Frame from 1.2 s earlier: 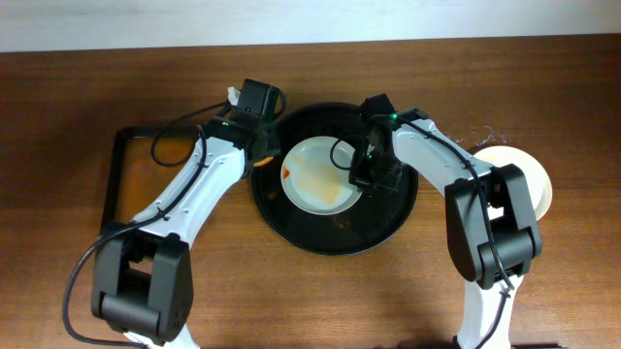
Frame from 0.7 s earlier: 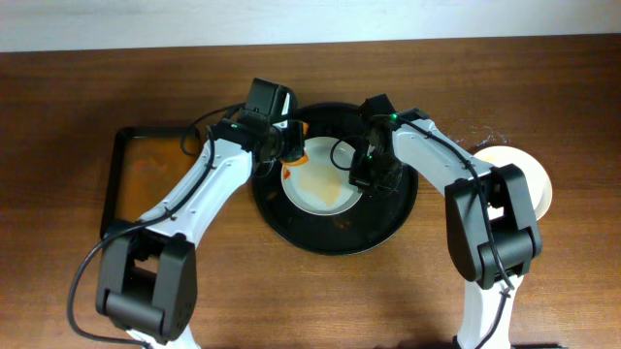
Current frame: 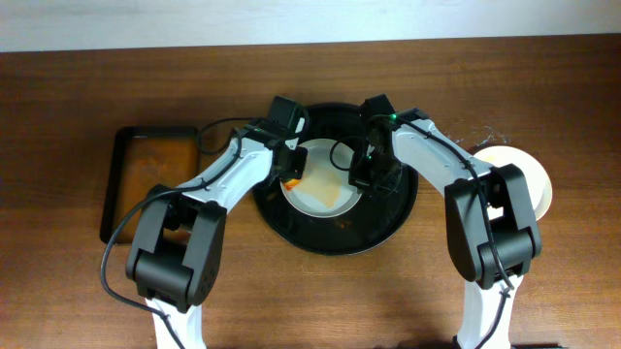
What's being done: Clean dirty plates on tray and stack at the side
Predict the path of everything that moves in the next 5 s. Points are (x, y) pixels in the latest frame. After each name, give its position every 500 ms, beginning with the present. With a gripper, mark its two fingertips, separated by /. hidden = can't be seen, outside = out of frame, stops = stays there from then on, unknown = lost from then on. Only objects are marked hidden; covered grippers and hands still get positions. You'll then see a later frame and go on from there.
stained white plate: (321, 177) (320, 182) (320, 183) (320, 183) (349, 169) (398, 146) hidden (402, 138) (481, 161) (508, 185) (508, 185)
orange and green sponge: (293, 173) (299, 173) (295, 172) (285, 169) (255, 163) (211, 154) (165, 146) (138, 150) (157, 161) (165, 172) (178, 185)
robot's left gripper: (289, 167)/(289, 167) (285, 165)/(285, 165) (313, 182)/(313, 182) (287, 172)/(287, 172) (264, 162)/(264, 162) (208, 151)/(208, 151) (164, 144)/(164, 144) (137, 150)/(137, 150) (155, 161)/(155, 161) (156, 164)/(156, 164) (178, 187)/(178, 187)
robot's right gripper: (361, 193)/(362, 193) (360, 196)/(360, 196) (361, 197)/(361, 197) (361, 197)/(361, 197) (368, 196)/(368, 196) (444, 146)/(444, 146) (445, 132)/(445, 132) (450, 133)/(450, 133) (545, 176)/(545, 176) (527, 177)/(554, 203) (498, 176)/(528, 197)

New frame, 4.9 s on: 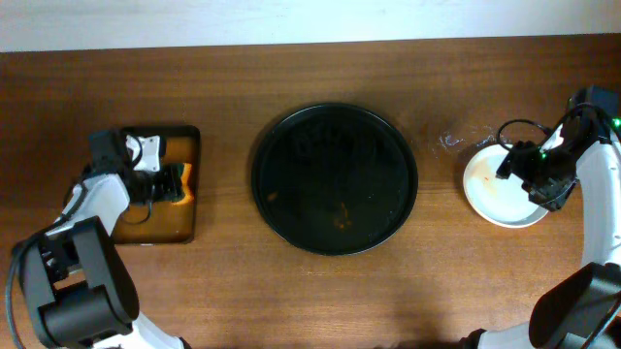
orange and green sponge: (180, 184) (163, 192) (157, 194) (153, 193) hidden (152, 192) stops
robot's left gripper: (181, 183)/(181, 183) (161, 194)/(161, 194) (149, 185)/(149, 185) (136, 179)/(167, 173) (156, 221)/(204, 212) (136, 232)/(193, 224) (136, 232)/(193, 225) (137, 232)/(193, 225) (137, 232)/(193, 225) (136, 233)/(193, 226) (158, 216)/(212, 217)
robot's right gripper: (498, 176)/(528, 196) (497, 179)/(527, 199) (497, 179)/(527, 200) (496, 176)/(529, 199) (445, 180)/(490, 191) (458, 194)/(509, 200) (450, 183)/(504, 182) (435, 207)/(490, 196) (422, 219)/(471, 209) stops

